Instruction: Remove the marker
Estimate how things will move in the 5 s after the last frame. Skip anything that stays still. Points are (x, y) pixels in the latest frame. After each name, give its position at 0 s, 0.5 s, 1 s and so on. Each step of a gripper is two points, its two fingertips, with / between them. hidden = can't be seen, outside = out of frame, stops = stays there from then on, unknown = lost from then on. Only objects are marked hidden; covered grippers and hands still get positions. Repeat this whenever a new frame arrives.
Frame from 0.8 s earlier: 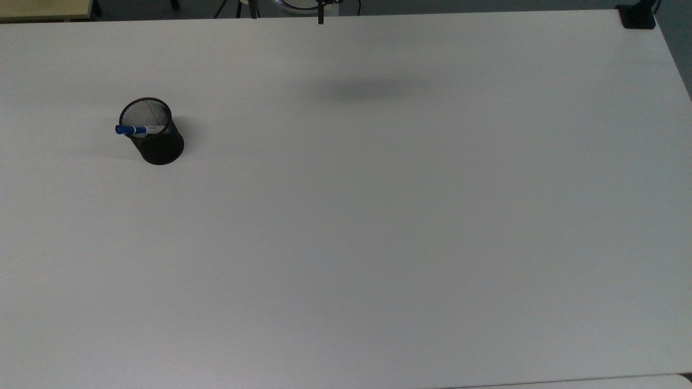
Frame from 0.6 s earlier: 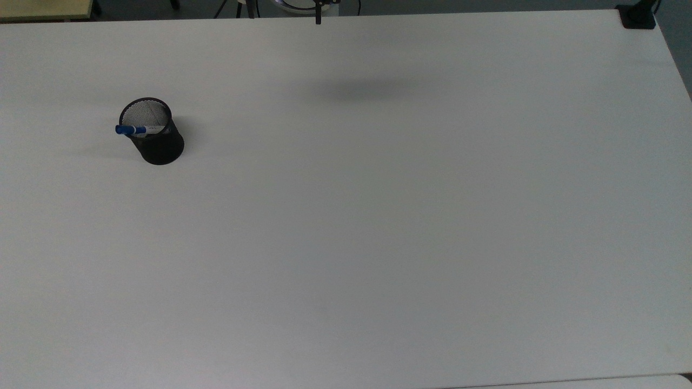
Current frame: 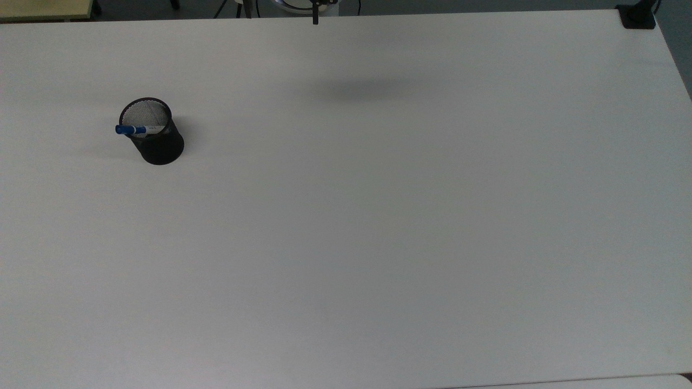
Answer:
blue and white marker: (144, 130) (144, 130) (144, 130) (144, 130) (144, 130) (142, 129) (138, 125) (127, 102) (157, 93) (294, 95) (347, 113)
gripper: (254, 14)/(316, 19) (210, 15)/(271, 24) (104, 55)/(158, 72) (78, 100)/(126, 117) (102, 136)/(136, 147) (112, 139)/(132, 146) (115, 139)/(125, 142) (102, 112)/(112, 115) (135, 99)/(146, 102) (294, 118)/(305, 120) (368, 136)/(378, 136)

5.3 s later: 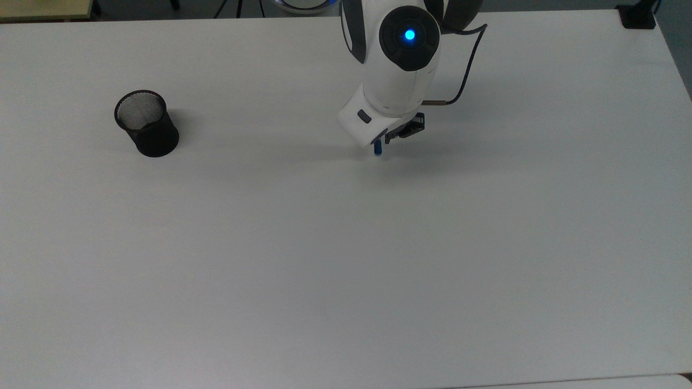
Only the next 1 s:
gripper: (379, 144)/(392, 144) (349, 144)/(396, 146) (279, 53)/(340, 62)

